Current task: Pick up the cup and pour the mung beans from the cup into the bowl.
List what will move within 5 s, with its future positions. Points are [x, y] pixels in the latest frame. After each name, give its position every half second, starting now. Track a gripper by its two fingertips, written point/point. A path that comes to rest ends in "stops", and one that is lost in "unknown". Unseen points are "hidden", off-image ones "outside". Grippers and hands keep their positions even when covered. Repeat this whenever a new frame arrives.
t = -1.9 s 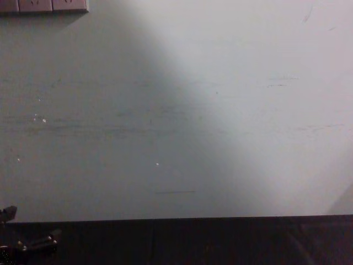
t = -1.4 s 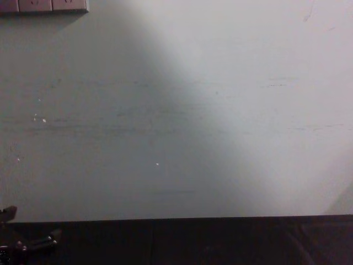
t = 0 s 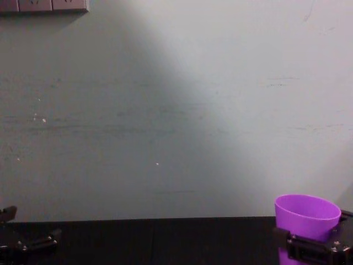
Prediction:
purple plastic cup: [306, 231] [306, 232] [307, 232] [307, 232] [307, 232] [307, 232] [307, 232] [307, 232] [306, 233] [295, 236] [272, 239]
right gripper: [276, 235]/[321, 216] [277, 235]/[321, 216] [277, 236]/[322, 217] [277, 236]/[322, 217] [277, 236]/[322, 217] [277, 236]/[322, 217] [277, 236]/[322, 217] [277, 236]/[322, 217] [276, 237]/[321, 218] [268, 243]/[309, 219] [252, 253]/[285, 220]

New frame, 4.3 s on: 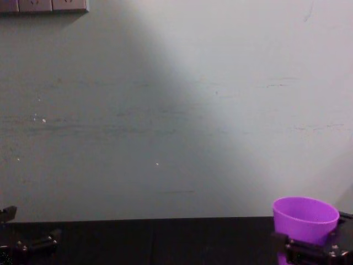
purple plastic cup: [304, 235] [281, 238] [258, 241] [239, 248] [227, 257] [222, 256] [217, 255] [214, 255] [213, 257] [214, 257] [216, 255]
mung beans: hidden hidden hidden [256, 250] hidden hidden [227, 262] [222, 263] [219, 264] hidden hidden
right gripper: [274, 239]/[319, 219] [258, 249]/[294, 219] [242, 259]/[270, 220] [229, 264]/[245, 223] [222, 264]/[221, 229] [218, 264]/[214, 228] [215, 264]/[206, 228] [214, 264]/[200, 230] [215, 264]/[197, 234] [216, 264]/[195, 236] [216, 264]/[193, 236]

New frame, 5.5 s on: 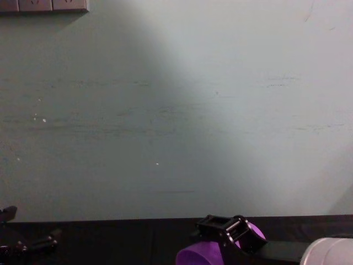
purple plastic cup: [216, 255] [215, 253] [214, 253] [215, 250] [215, 247] [215, 244] [227, 233] [243, 221] [269, 214] [291, 223] [292, 248]
right gripper: [216, 264]/[192, 235] [215, 264]/[189, 235] [215, 264]/[185, 240] [217, 264]/[183, 242] [220, 264]/[182, 240] [221, 264]/[179, 240] [227, 254]/[207, 222] [236, 241]/[241, 200] [251, 227]/[281, 192] [263, 229]/[307, 204] [264, 252]/[307, 234]

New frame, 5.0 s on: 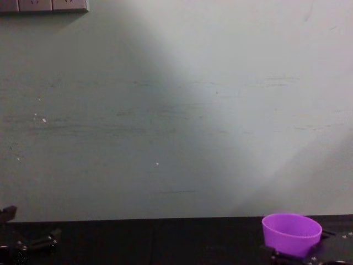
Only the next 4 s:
purple plastic cup: [292, 248] [292, 256] [292, 264] stops
right gripper: [264, 252]/[307, 234] [263, 259]/[307, 245] [261, 264]/[307, 256] [278, 236]/[322, 222] [294, 208]/[336, 189] [327, 232]/[352, 213] [328, 249]/[352, 228] stops

